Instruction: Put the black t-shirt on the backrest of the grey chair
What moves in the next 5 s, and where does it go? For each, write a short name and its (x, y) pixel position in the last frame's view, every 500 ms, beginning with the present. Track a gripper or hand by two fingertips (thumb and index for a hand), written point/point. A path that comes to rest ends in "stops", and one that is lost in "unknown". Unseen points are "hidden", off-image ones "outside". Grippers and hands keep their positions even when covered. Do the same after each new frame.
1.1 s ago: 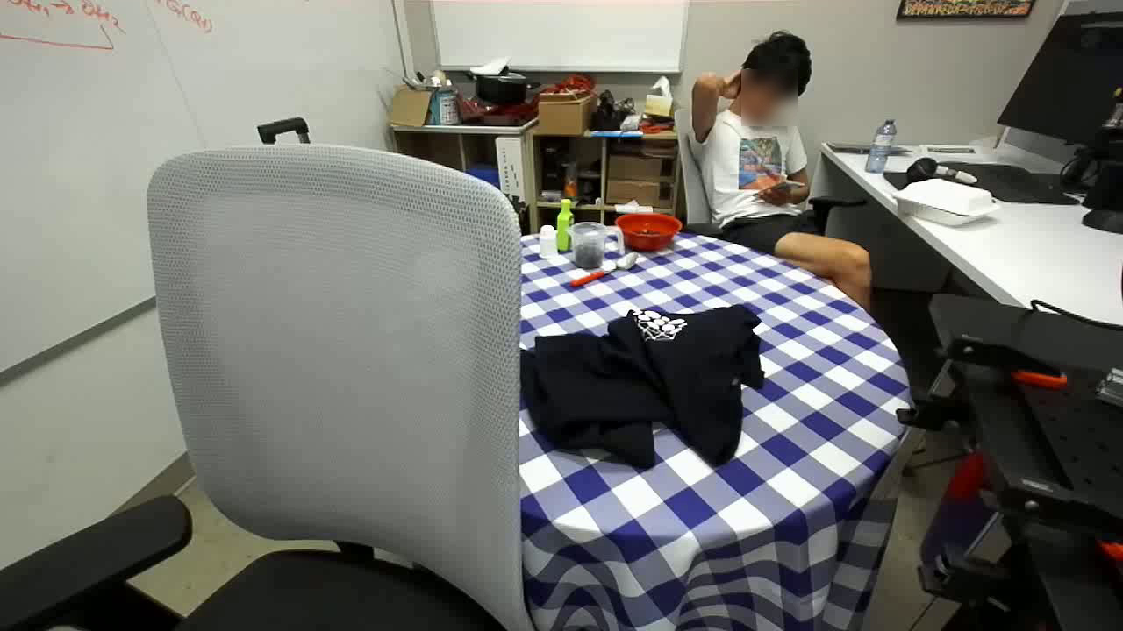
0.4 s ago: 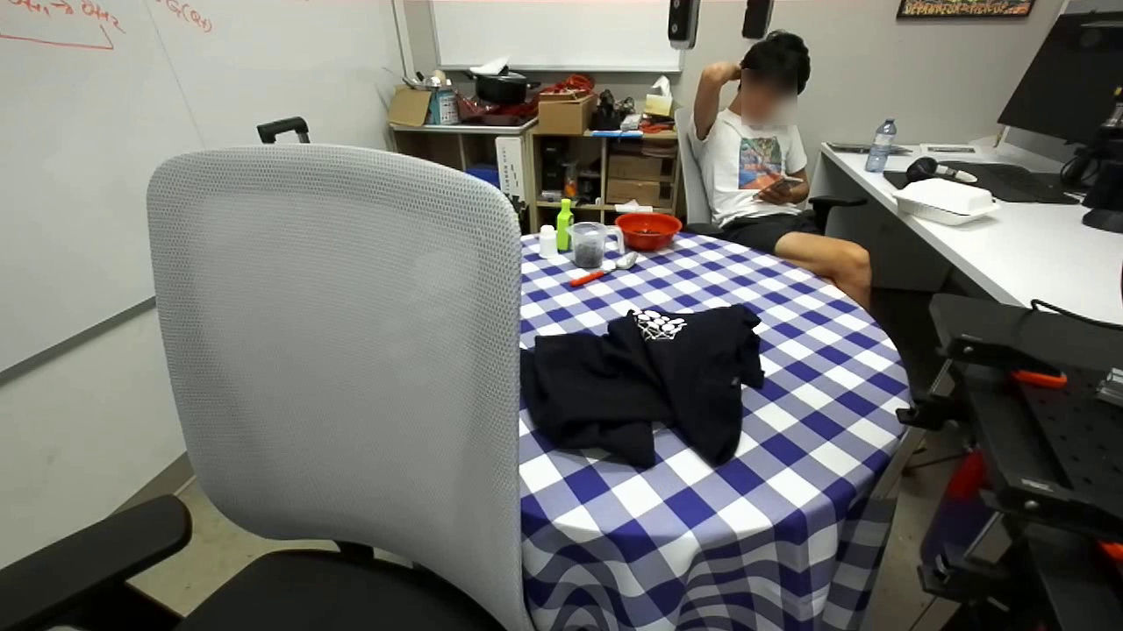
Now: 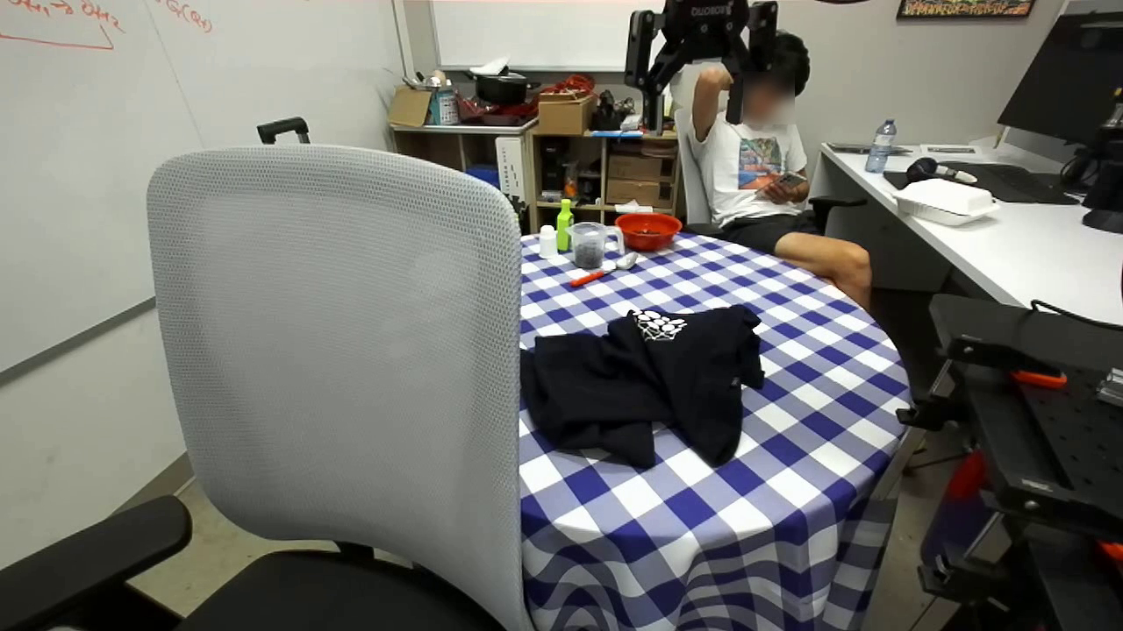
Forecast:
black t-shirt: (642, 380) (642, 380) (642, 380) (642, 380) (642, 380) (641, 379) (637, 376) (639, 365) (632, 332) (565, 265) (464, 181)
hand on the left: (728, 82)/(737, 75) (730, 81)/(738, 74) outside outside outside (739, 79)/(747, 70) outside (774, 153)/(790, 156) stops
gripper: (730, 123)/(657, 135) (709, 129)/(632, 139) (682, 260)/(608, 266) (727, 316)/(661, 312) (749, 371)/(687, 362) (740, 396)/(704, 387) (706, 376)/(700, 374) (671, 298)/(665, 296) (624, 196)/(619, 193) (542, 95)/(536, 92) outside

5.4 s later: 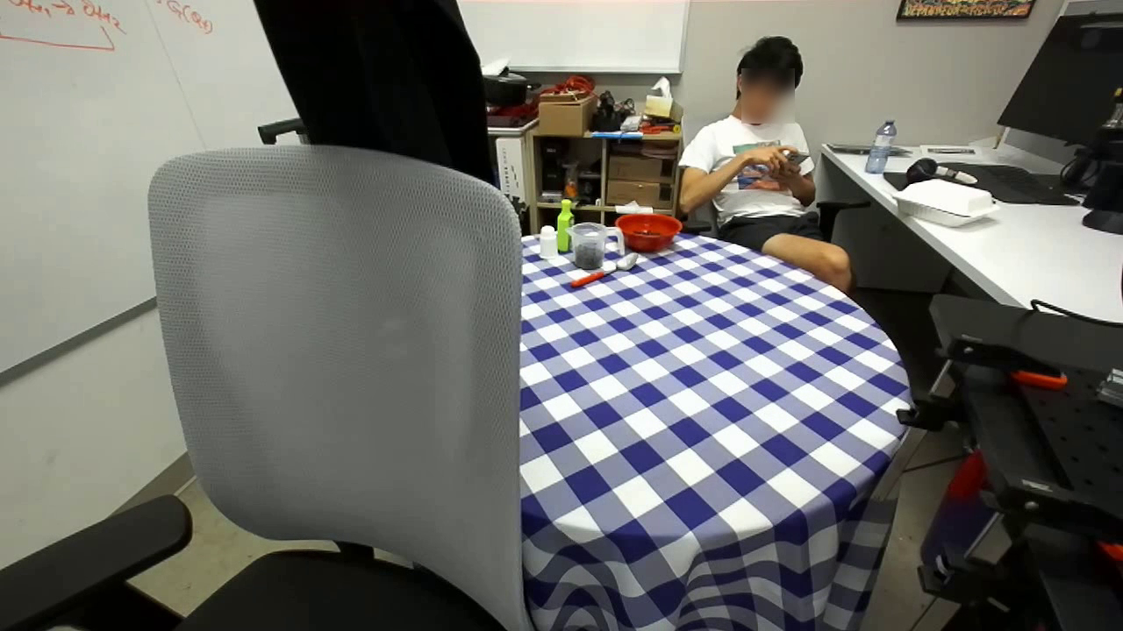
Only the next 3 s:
black t-shirt: (382, 114) (269, 104) (282, 288) (376, 281) stops
hand on the left: (779, 154)/(791, 161) (779, 153)/(793, 158) (779, 153)/(793, 158) (779, 153)/(791, 158) (779, 153)/(792, 158) (778, 150)/(792, 151) (765, 131)/(779, 124)
gripper: outside outside (190, 389)/(161, 396) (251, 379)/(130, 437) (265, 133)/(84, 181) (441, 34)/(340, 64) (553, 93)/(482, 116)

